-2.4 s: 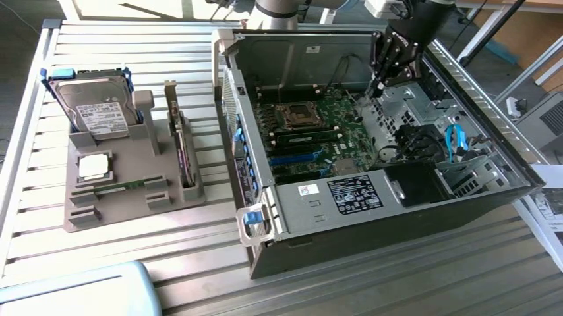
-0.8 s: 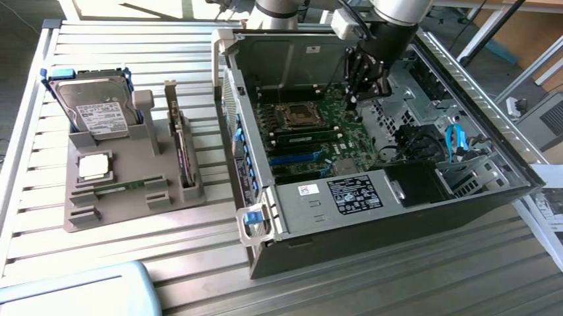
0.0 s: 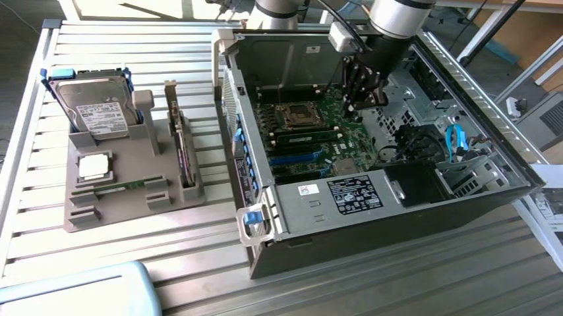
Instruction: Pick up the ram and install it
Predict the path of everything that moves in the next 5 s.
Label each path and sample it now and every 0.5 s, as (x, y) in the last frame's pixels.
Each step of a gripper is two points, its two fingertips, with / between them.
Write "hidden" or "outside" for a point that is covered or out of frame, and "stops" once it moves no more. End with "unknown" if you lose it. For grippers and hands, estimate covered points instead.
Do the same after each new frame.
gripper: (330, 138)/(330, 139) (329, 143)/(329, 143) (328, 146)/(328, 146) (327, 149)/(327, 149) (325, 152)/(325, 152) (323, 154)/(323, 154) (323, 155)/(323, 155) (322, 156)/(323, 156) (324, 154)/(324, 154) (323, 152)/(323, 152) (311, 153)/(311, 154)

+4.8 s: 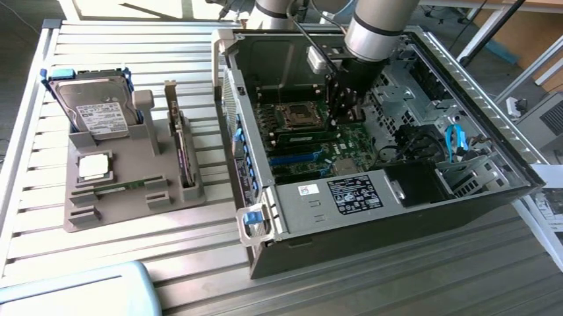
gripper: (315, 153)/(315, 153) (303, 154)/(303, 154) (291, 155)/(291, 156) (281, 156)/(282, 156) (281, 157)/(281, 157) (281, 158)/(281, 158) (282, 151)/(282, 152) (284, 143)/(284, 144) (291, 143)/(291, 143) (309, 142)/(310, 142) (320, 142)/(320, 142)

